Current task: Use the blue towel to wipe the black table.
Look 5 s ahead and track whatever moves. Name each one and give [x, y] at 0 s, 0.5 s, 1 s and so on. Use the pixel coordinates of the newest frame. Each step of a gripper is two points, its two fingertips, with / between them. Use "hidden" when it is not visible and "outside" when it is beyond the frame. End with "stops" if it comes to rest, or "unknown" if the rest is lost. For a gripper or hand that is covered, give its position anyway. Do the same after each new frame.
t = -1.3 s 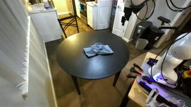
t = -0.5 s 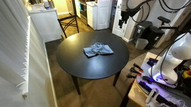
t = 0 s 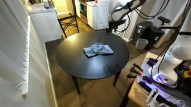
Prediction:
blue towel: [98, 50] [98, 50] [98, 50] [98, 50] [98, 50] [98, 50] [97, 49] [96, 49] [100, 45] [105, 44] [104, 45]
gripper: [115, 32]/[109, 35] [110, 37]/[104, 39] [107, 39]/[100, 39] [107, 39]/[100, 40] [103, 46]/[96, 46] [98, 50]/[92, 49] [95, 50]/[91, 49] [93, 49]/[91, 49] [98, 44]/[96, 44] [103, 42]/[101, 42] [101, 45]/[100, 44]

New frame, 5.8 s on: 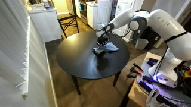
blue towel: [105, 48] [105, 48] [105, 48] [106, 51] [107, 54] [103, 60] [96, 62] [90, 57] [92, 49] [103, 43] [107, 43]
gripper: [102, 48]/[101, 48] [102, 48]/[101, 48] [103, 48]/[101, 48] [105, 49]/[104, 50] [105, 54]/[103, 54] [100, 60]/[99, 61] [93, 63]/[91, 63] [87, 57]/[86, 57] [89, 48]/[87, 48] [101, 41]/[100, 41] [107, 42]/[106, 41]

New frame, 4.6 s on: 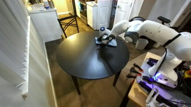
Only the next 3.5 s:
blue towel: [106, 42] [107, 44] [106, 48] [101, 54] [98, 58] stops
gripper: [104, 40]/[102, 40] [106, 42]/[105, 42] [104, 47]/[103, 47] [98, 54]/[97, 55] [96, 57]/[94, 58] [99, 57]/[93, 58] [100, 54]/[93, 54] [103, 50]/[96, 49]

